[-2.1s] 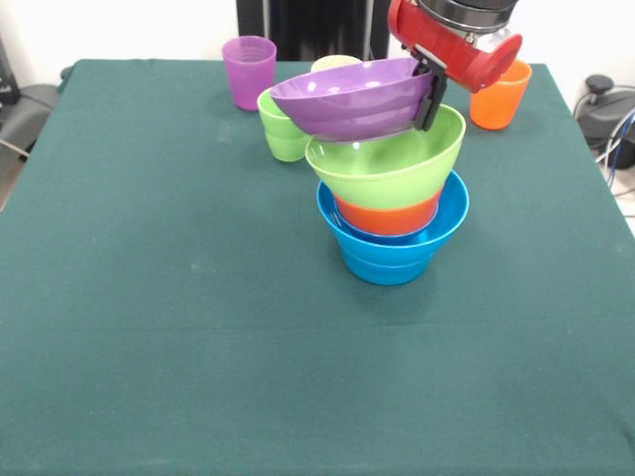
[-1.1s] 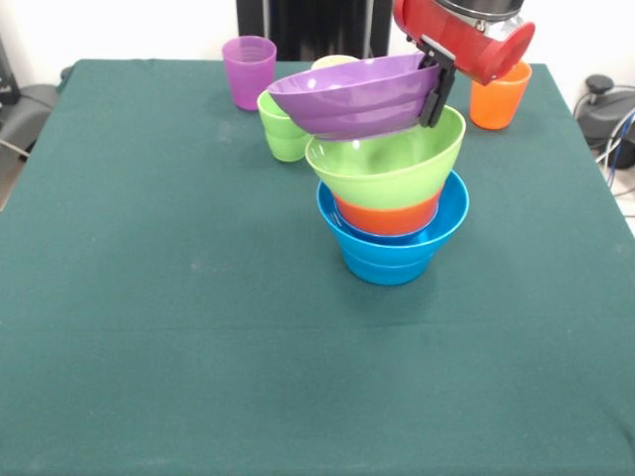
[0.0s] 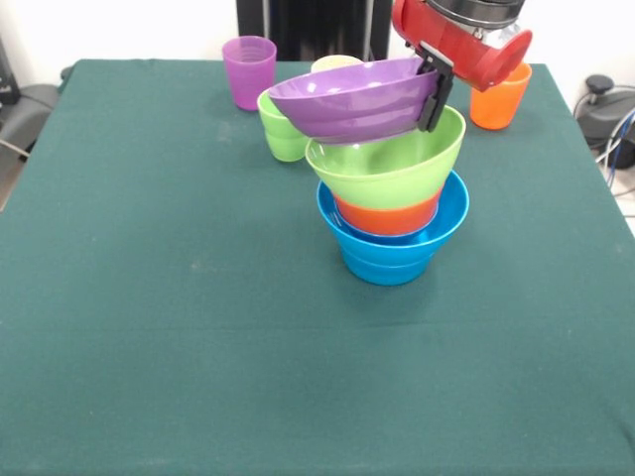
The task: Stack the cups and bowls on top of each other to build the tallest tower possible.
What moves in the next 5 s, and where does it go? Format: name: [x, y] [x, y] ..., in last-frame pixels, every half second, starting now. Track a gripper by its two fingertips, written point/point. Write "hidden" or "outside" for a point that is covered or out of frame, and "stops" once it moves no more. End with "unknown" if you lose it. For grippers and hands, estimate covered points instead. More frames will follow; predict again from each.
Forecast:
purple bowl: [355, 100] [356, 102] [359, 103] [365, 105] [367, 108] [374, 121] stops
gripper: [421, 125]/[421, 125] [422, 126]/[422, 126] [425, 128]/[425, 128] [431, 129]/[431, 129] [433, 129]/[433, 129] [451, 141]/[417, 116] [449, 140]/[415, 115] [450, 138]/[415, 113] [473, 108]/[433, 83] [496, 54]/[449, 31] [496, 32]/[448, 8]

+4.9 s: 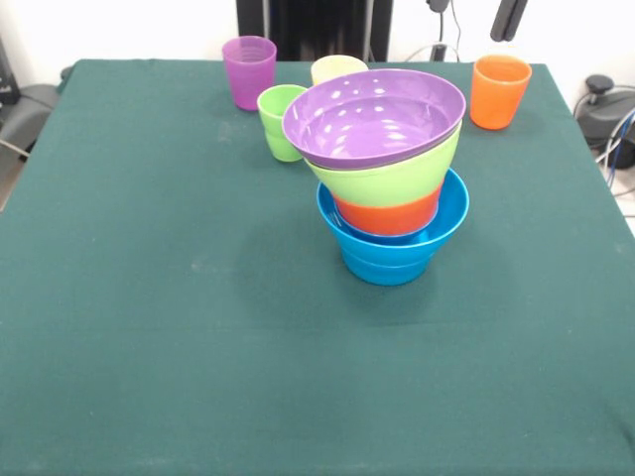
gripper: [496, 32]/[448, 8] [502, 30]/[453, 7] [533, 13]/outside outside outside [594, 26]/[547, 8] [579, 39]/[534, 20] [561, 72]/[519, 52] [548, 113]/[510, 92] [539, 132]/[507, 109] [548, 126]/[519, 104]

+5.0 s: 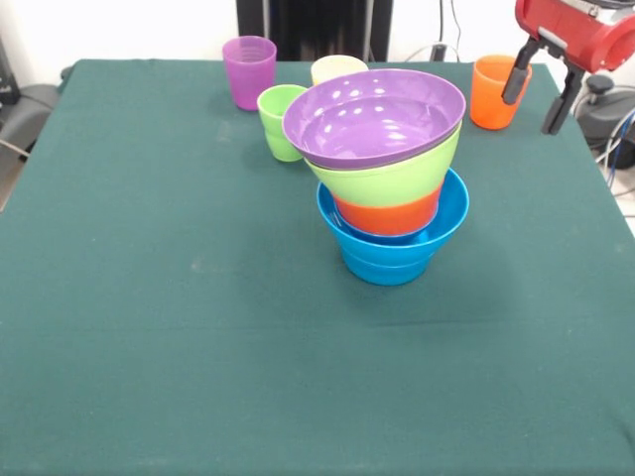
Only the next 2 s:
gripper: [548, 127]/[518, 104] [552, 116]/[524, 93] [555, 112]/[526, 89] [554, 108]/[525, 86] [524, 106]/[498, 83]

